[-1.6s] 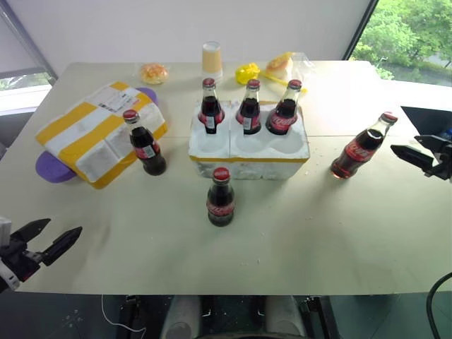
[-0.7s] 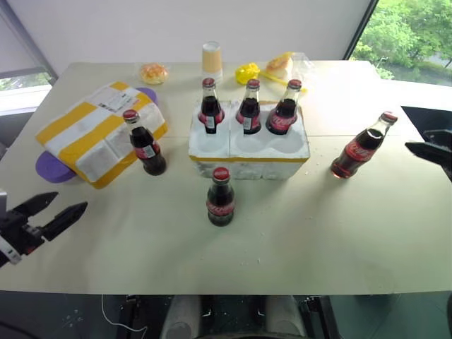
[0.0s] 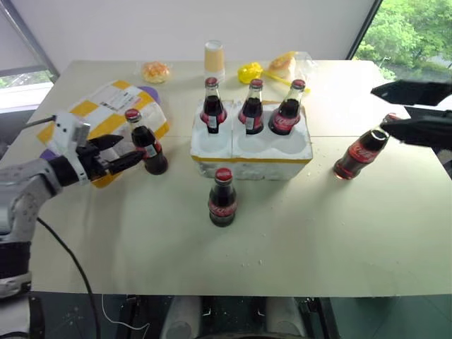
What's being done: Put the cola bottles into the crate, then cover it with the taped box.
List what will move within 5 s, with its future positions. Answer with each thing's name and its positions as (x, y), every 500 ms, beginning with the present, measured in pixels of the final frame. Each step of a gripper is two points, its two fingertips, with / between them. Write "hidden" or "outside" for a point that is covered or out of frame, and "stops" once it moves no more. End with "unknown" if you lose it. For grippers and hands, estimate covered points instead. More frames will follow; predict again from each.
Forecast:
glass cola bottle: (146, 145) (146, 145) (146, 145) (147, 140) (166, 91) (193, 79) (213, 107) (213, 124) (213, 132) stops
left gripper: (124, 137)/(146, 153) (137, 135)/(159, 150) (148, 135)/(170, 148) (151, 135)/(171, 148) (173, 95)/(193, 109) (202, 85)/(218, 102) (221, 109)/(231, 129) (215, 121)/(225, 142) (196, 125)/(203, 153) (175, 165)/(173, 203) (176, 167)/(175, 206)
right gripper: (370, 92)/(379, 126) (367, 93)/(373, 126) (362, 96)/(367, 128) (357, 104)/(357, 137) (352, 114)/(350, 147) (352, 122)/(347, 154) (353, 125)/(346, 156) (350, 122)/(342, 154) (325, 130)/(316, 162) (261, 171)/(257, 205) (246, 178)/(243, 211)

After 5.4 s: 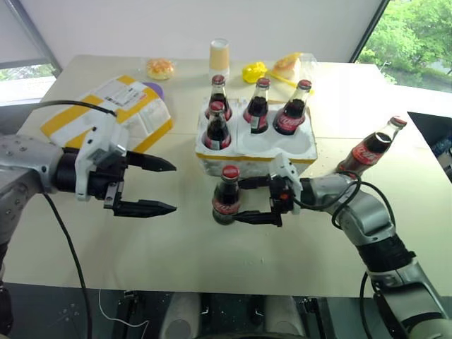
glass cola bottle: (224, 199) (228, 191) (234, 182) (240, 163) (245, 145) (252, 132) stops
left gripper: (177, 169)/(177, 208) (177, 165)/(178, 204) (177, 160)/(179, 199) (181, 155)/(184, 193) (185, 149)/(188, 187) (190, 145)/(193, 183) (206, 140)/(205, 176) (212, 145)/(210, 182) (213, 150)/(211, 189) (212, 146)/(211, 187) (211, 144)/(211, 184)
right gripper: (235, 184)/(231, 216) (231, 178)/(224, 205) (227, 172)/(220, 192) (236, 153)/(225, 175) (246, 135)/(231, 158) (257, 121)/(239, 145) (327, 157)/(298, 167) (380, 169)/(346, 169) (386, 158)/(354, 155) (376, 152)/(347, 151) (366, 147)/(342, 146)

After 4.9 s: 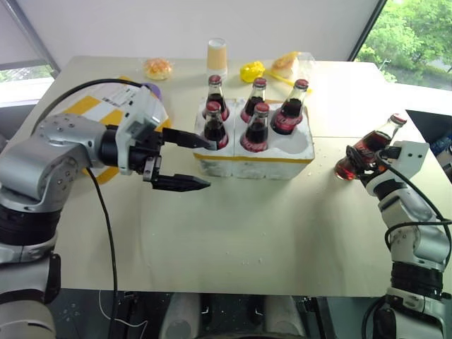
glass cola bottle: (368, 148) (342, 139) (316, 131) (290, 126) (289, 131) stops
yellow-taped foam box: (103, 131) (103, 131) (103, 131) (103, 131) (103, 131) (103, 131) (103, 131) (103, 131) (103, 131) (103, 122) (90, 27)
left gripper: (212, 145)/(211, 184) (208, 143)/(209, 183) (204, 142)/(207, 181) (198, 141)/(203, 180) (159, 132)/(176, 166) (64, 154)/(94, 169) (11, 173)/(44, 189) (32, 162)/(47, 179) (48, 153)/(56, 167) (56, 149)/(62, 161) (21, 44)/(30, 60)
right gripper: (371, 148)/(347, 147) (344, 140)/(321, 141) (316, 131)/(294, 136) (290, 126)/(268, 136) (321, 96)/(299, 112) (339, 93)/(332, 124) (321, 93)/(320, 126) (319, 94)/(320, 130) (327, 92)/(327, 131) (329, 93)/(327, 131) (338, 111)/(332, 142)

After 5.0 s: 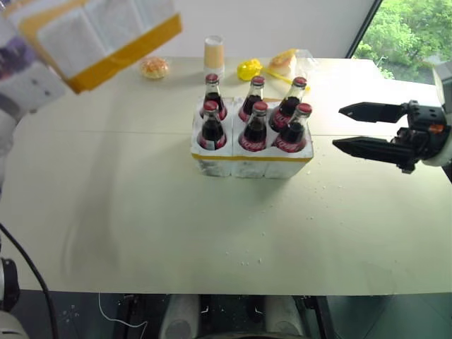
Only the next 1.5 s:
yellow-taped foam box: (90, 27) (228, 43) (260, 76) (258, 104)
left gripper: (21, 44)/(30, 60) (142, 37)/(145, 56) (178, 53)/(175, 71) (184, 72)/(179, 107)
right gripper: (338, 111)/(332, 142) (357, 110)/(345, 141) (365, 111)/(351, 142) (366, 111)/(352, 142)

